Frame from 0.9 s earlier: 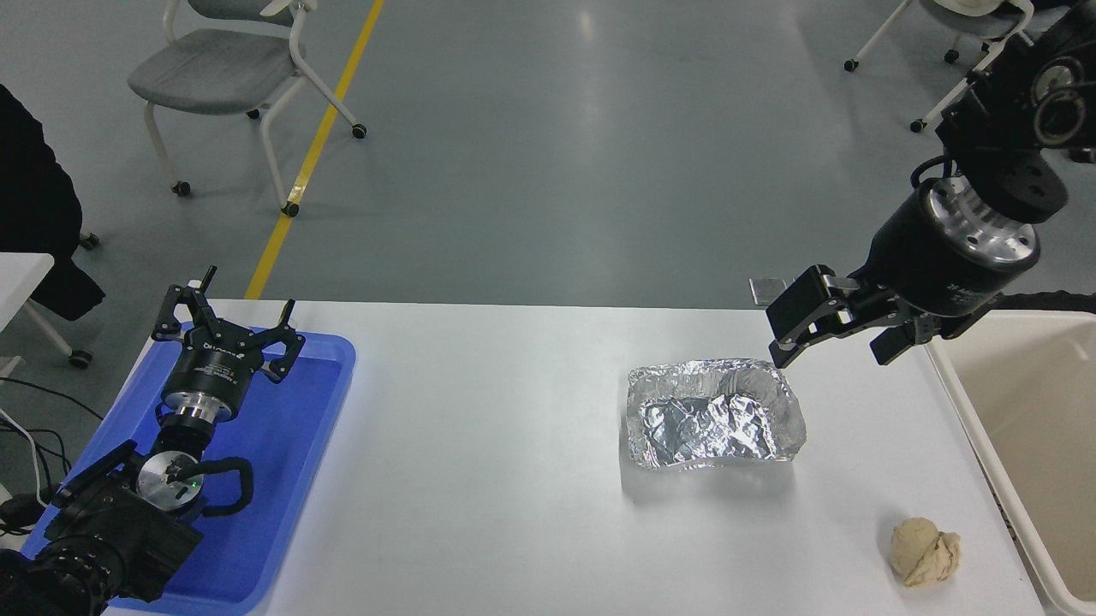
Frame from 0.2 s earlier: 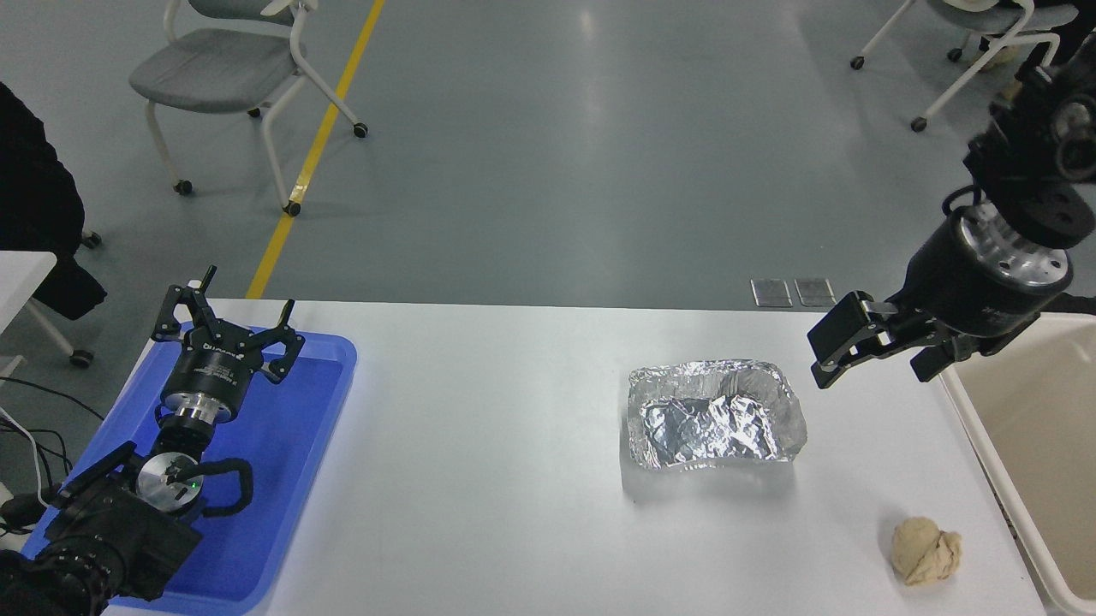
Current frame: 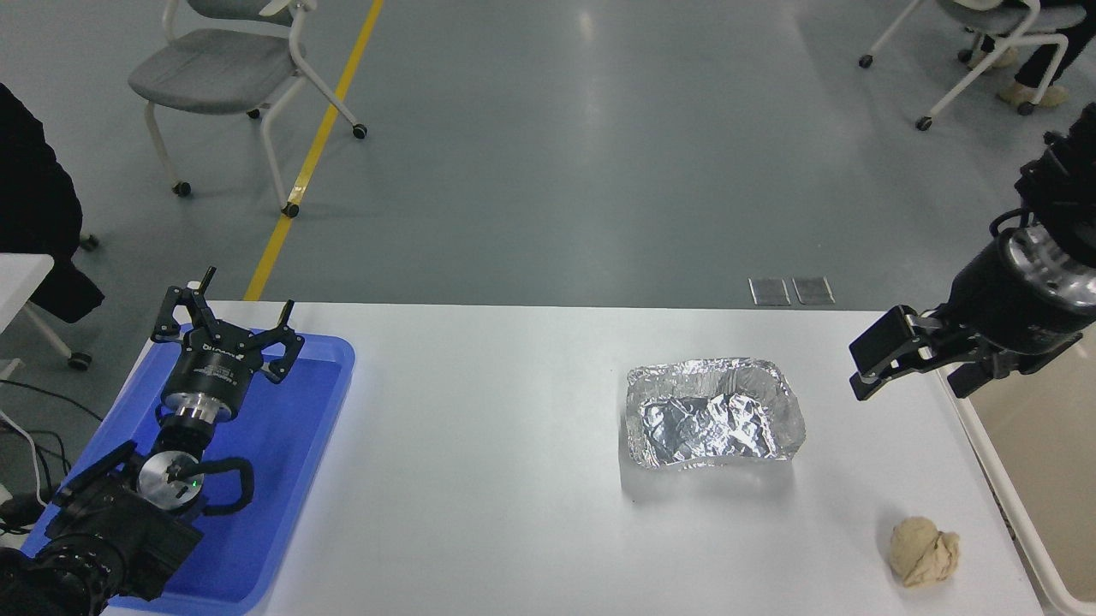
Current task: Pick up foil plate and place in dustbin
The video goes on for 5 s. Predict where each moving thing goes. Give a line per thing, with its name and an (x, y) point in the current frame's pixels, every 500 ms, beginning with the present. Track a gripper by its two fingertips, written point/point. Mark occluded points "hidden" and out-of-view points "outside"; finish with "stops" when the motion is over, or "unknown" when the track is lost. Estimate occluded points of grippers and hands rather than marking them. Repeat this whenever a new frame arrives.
foil plate: (714, 414) (714, 414) (714, 414) (714, 414) (715, 414) (716, 413) (736, 388) (805, 324) (878, 277) (1003, 280) (1087, 329)
robot's right gripper: (864, 391)/(956, 388) (823, 394)/(903, 395) (752, 399)/(818, 392) (744, 404)/(806, 399) (770, 410)/(797, 408) (789, 414)/(789, 414) (803, 373)/(803, 373) (905, 281)/(905, 281) (965, 226)/(965, 226) outside outside

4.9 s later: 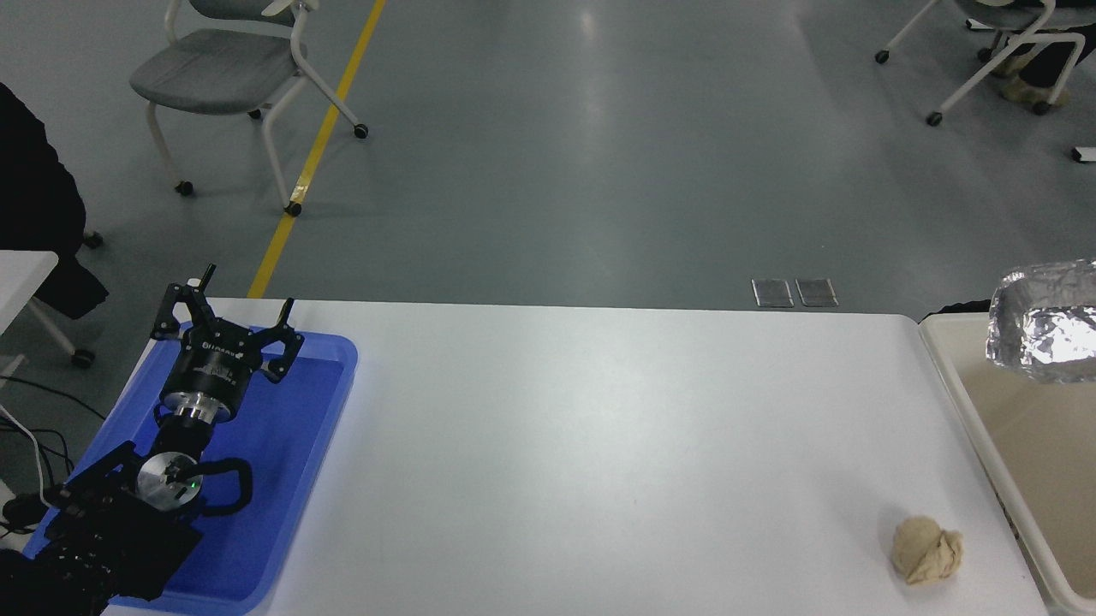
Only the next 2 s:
foil plate: (1093, 318) (1064, 374) (1041, 458) hidden hidden
robot's right gripper: outside outside outside (1040, 297)/outside (856, 277)/(938, 273)

